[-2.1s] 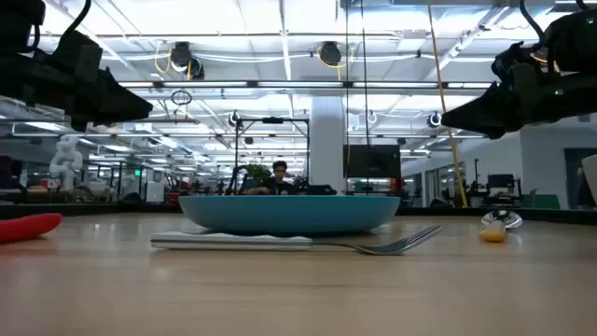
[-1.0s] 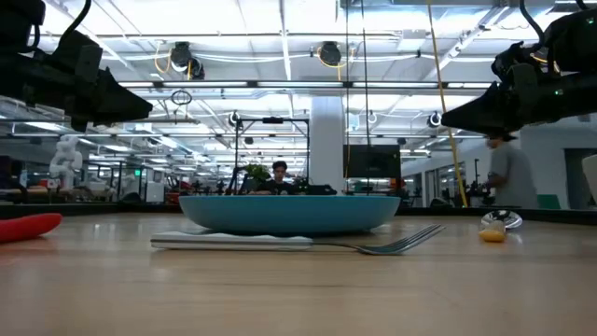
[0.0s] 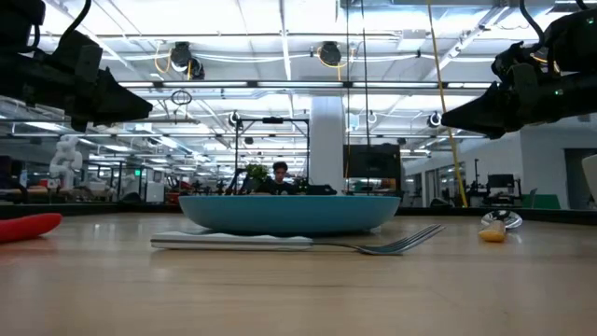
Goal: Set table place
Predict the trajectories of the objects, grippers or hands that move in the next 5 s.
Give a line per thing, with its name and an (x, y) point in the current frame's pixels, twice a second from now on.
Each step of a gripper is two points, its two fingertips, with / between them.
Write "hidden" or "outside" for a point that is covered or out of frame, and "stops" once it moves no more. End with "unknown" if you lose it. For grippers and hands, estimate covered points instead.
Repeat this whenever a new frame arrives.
robot's left gripper: (149, 113)/(152, 107) (149, 113)/(152, 107) (152, 97)/(155, 88) (153, 61)/(153, 48) outside outside outside outside (185, 1)/outside (186, 5)/outside (185, 9)/(189, 1)
robot's right gripper: (442, 119)/(441, 123) (442, 119)/(441, 122) (449, 60)/(444, 66) outside outside outside outside outside (512, 33)/(510, 46) (595, 45)/(590, 64) outside

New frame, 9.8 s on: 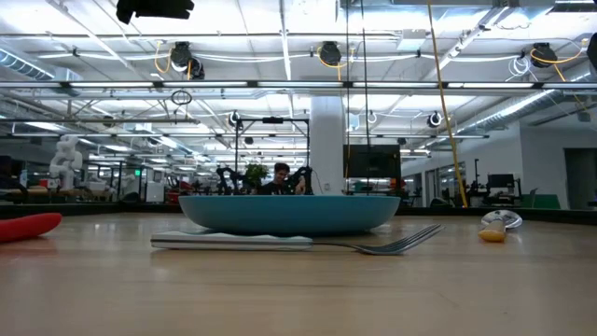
white bowl: (593, 182) (591, 177) (590, 174) (578, 158) (551, 118) (523, 79) (449, 81) (366, 95) (317, 122) (296, 141) (293, 165)
robot's left gripper: (190, 15)/(194, 7) (190, 15)/(194, 7) (187, 22)/(191, 15) (188, 21)/(191, 14) (187, 22)/(190, 15) (186, 24)/(190, 18) (182, 34)/(185, 28) (174, 44)/(178, 41) stops
robot's right gripper: outside outside outside outside outside (501, 80)/(501, 80) (416, 78)/(416, 78) (358, 97)/(358, 97) (316, 118)/(316, 118) (300, 124)/(300, 124) (301, 148)/(301, 148)

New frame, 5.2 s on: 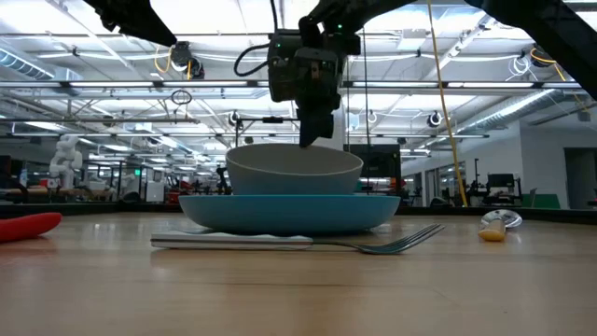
white bowl: (294, 178) (297, 183) (300, 190) (296, 190) stops
robot's left gripper: (173, 44)/(177, 42) (173, 44)/(177, 42) (173, 44)/(177, 42) (173, 44)/(177, 42) (173, 44)/(177, 42) (173, 44)/(177, 42) (173, 44)/(177, 42) (174, 44)/(177, 42) (182, 37)/(184, 30) (222, 29)/(224, 16) (245, 2)/outside
robot's right gripper: (301, 147)/(301, 147) (306, 161)/(306, 161) (299, 162)/(299, 162) (294, 161)/(294, 161) (294, 170)/(294, 170) (291, 169)/(291, 170) (290, 169)/(291, 172) (299, 141)/(299, 144) (354, 56)/(354, 59) (442, 78)/(441, 81) (463, 65)/(460, 71)

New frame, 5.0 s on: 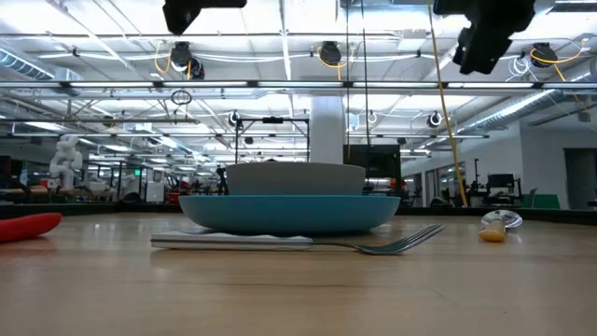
robot's left gripper: (245, 2)/outside (244, 49)/(238, 27) (237, 117)/(225, 101) (245, 163)/(237, 151) (250, 168)/(242, 156) (248, 186)/(240, 178) (248, 206)/(241, 203) (247, 221)/(241, 222) (251, 222)/(245, 223) (236, 243)/(228, 247) (235, 249)/(228, 255)
robot's right gripper: (463, 65)/(460, 71) (439, 43)/(437, 49) (431, 31)/(429, 37) (437, 23)/(434, 30) (437, 23)/(434, 30) (431, 16)/(428, 23) stops

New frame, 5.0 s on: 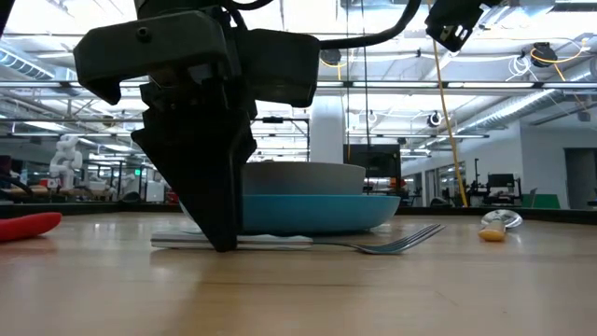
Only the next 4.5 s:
fork with white handle: (291, 242) (290, 241) (288, 240) (286, 239) (278, 236) (269, 227) (253, 188) (223, 120) (229, 92) (236, 64)
robot's left gripper: (235, 249)/(228, 255) (231, 252)/(229, 254) (228, 254)/(227, 255) (223, 256)/(223, 256) (213, 236)/(213, 236) (211, 233)/(211, 234) (214, 182)/(214, 182) (178, 115)/(177, 115) (185, 89)/(185, 89) (206, 63)/(206, 63)
robot's right gripper: (429, 14)/(426, 21) (430, 14)/(426, 21) (429, 14)/(426, 21) (427, 11)/(423, 18) (425, 8)/(422, 16) (423, 6)/(420, 13) (422, 4)/(419, 11) (424, 7)/(420, 13) (432, 6)/(428, 13) outside

